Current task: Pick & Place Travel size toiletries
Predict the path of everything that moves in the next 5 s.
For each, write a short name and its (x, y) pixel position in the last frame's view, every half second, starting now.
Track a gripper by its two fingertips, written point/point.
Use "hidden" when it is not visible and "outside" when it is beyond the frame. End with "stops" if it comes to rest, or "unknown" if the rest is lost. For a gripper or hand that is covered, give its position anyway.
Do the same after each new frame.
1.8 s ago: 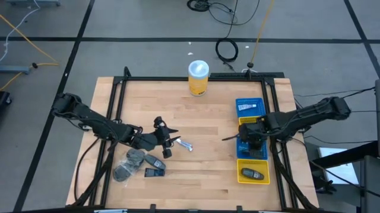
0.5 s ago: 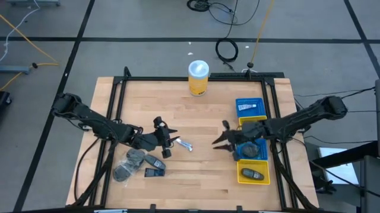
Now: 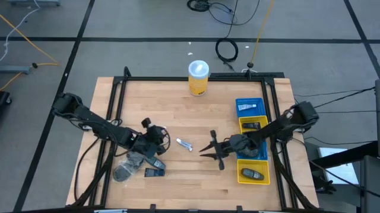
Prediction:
small white toothpaste tube: (185, 144) (185, 144) (185, 145) (209, 129) hidden hidden (247, 114) hidden hidden (247, 114) (247, 114)
robot's left gripper: (166, 128)/(168, 133) (164, 127)/(166, 131) (164, 128)/(167, 131) (165, 128)/(167, 132) (165, 128)/(167, 132) (165, 128)/(167, 132) (165, 128)/(167, 131) (165, 127)/(167, 130) (167, 131)/(169, 135) (163, 159)/(160, 165) (152, 154)/(148, 165)
robot's right gripper: (199, 155)/(199, 152) (185, 151)/(185, 142) (185, 146)/(186, 140) (204, 135)/(204, 134) (250, 107)/(250, 105) (248, 103)/(248, 100) (252, 99)/(254, 92) (220, 123)/(221, 116) (204, 167)/(202, 159) (197, 168)/(195, 160) (197, 167)/(195, 159)

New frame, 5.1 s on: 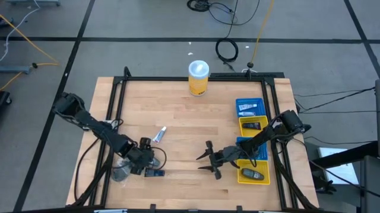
grey roll-on deodorant: (150, 160) (163, 153) (184, 150) (194, 150) (199, 150) (199, 151) (197, 150) (198, 148) (220, 156) (253, 165) (252, 165)
robot's left gripper: (151, 154)/(147, 165) (164, 150)/(163, 158) (185, 149)/(185, 156) (201, 145)/(201, 154) (201, 145)/(201, 154) (199, 148)/(198, 156) (198, 146)/(197, 154) (186, 137)/(187, 146) (180, 136)/(182, 145) stops
robot's right gripper: (197, 167)/(195, 160) (197, 166)/(195, 158) (199, 158)/(198, 146) (198, 156)/(198, 143) (201, 151)/(200, 147) (202, 152)/(202, 147) (197, 155)/(197, 143) (196, 151)/(196, 145) (223, 161)/(223, 153) (260, 171)/(262, 165) (259, 168)/(262, 161)

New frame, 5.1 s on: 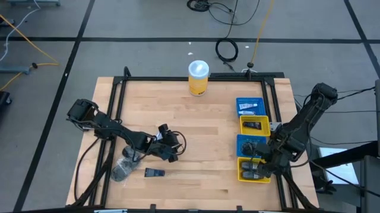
dark navy tube: (154, 173) (154, 173) (154, 173) (156, 171) (162, 166) (167, 162) (178, 157) (191, 153) (191, 154) (192, 156) (193, 157)
robot's left gripper: (180, 135)/(182, 143) (181, 135)/(184, 144) (173, 148)/(173, 157) (153, 163)/(153, 172) (159, 169)/(157, 178) (170, 167)/(169, 172) (190, 150)/(190, 157) (195, 147)/(195, 149) (180, 152)/(180, 153) (185, 148)/(185, 149) (180, 157)/(180, 157)
robot's right gripper: (258, 169)/(261, 161) (231, 169)/(229, 159) (200, 168)/(199, 159) (196, 164)/(195, 156) (196, 164)/(195, 155) (196, 163)/(195, 155) (204, 156)/(204, 148) (206, 152)/(206, 144) (198, 159)/(197, 148) (204, 170)/(200, 161) (203, 169)/(201, 162)

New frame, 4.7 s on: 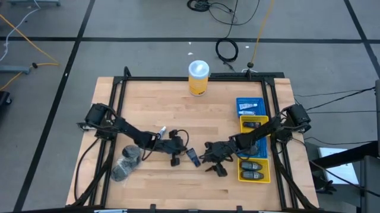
dark navy tube: (193, 157) (193, 157) (198, 157) (198, 158) (203, 155) (219, 141) hidden hidden hidden hidden hidden
robot's left gripper: (185, 150)/(185, 151) (183, 158)/(183, 158) (197, 144)/(197, 144) (182, 137)/(182, 137) (181, 143)/(181, 143) (181, 143)/(181, 143) (181, 143)/(181, 143) (181, 142)/(182, 142) (181, 142)/(182, 142) (181, 142)/(182, 143) (172, 145)/(172, 146)
robot's right gripper: (204, 172)/(201, 164) (203, 169)/(201, 163) (203, 168)/(200, 161) (196, 165)/(193, 155) (196, 159)/(195, 156) (226, 137)/(226, 135) (251, 128)/(251, 127) (250, 128)/(251, 126) (249, 129)/(250, 124) (223, 135)/(223, 129) (207, 158)/(206, 152)

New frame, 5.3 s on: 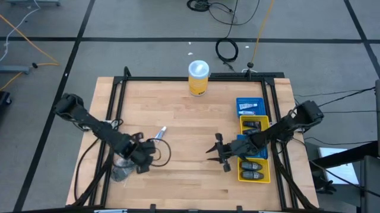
plastic-wrapped round grey pad: hidden hidden hidden hidden (180, 155) (198, 154) (201, 153) (219, 147) (245, 142) (250, 145) (251, 146)
robot's left gripper: (148, 152)/(149, 157) (134, 148)/(138, 156) (130, 148)/(133, 152) (139, 147)/(139, 147) (179, 157)/(179, 157) (195, 157)/(195, 157) (196, 155)/(196, 156) (190, 148)/(190, 155) (187, 143)/(188, 151) stops
robot's right gripper: (206, 159)/(205, 153) (206, 159)/(205, 153) (206, 159)/(205, 153) (206, 159)/(205, 153) (205, 159)/(204, 152) (202, 160)/(200, 150) (201, 157)/(200, 154) (216, 146)/(215, 145) (253, 141)/(253, 140) (252, 147)/(252, 146) (252, 146)/(252, 142)

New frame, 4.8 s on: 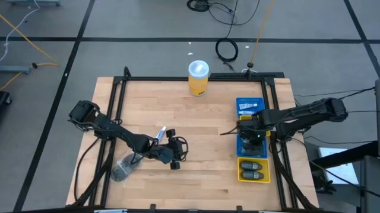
robot's left gripper: (187, 143)/(188, 151) (187, 143)/(188, 151) (187, 143)/(188, 150) (186, 143)/(188, 150) (158, 142)/(161, 149) (141, 156)/(144, 163) (133, 155)/(138, 165) (132, 156)/(135, 165) (133, 157)/(134, 158) (180, 166)/(180, 167) (201, 156)/(201, 157)
robot's right gripper: (252, 146)/(253, 144) (249, 143)/(250, 138) (225, 145)/(225, 144) (233, 148)/(233, 148) (208, 151)/(208, 151) (208, 152)/(208, 152) (208, 152)/(208, 152) (208, 152)/(208, 152) (208, 152)/(208, 152) (209, 157)/(208, 152) (209, 159)/(206, 150)

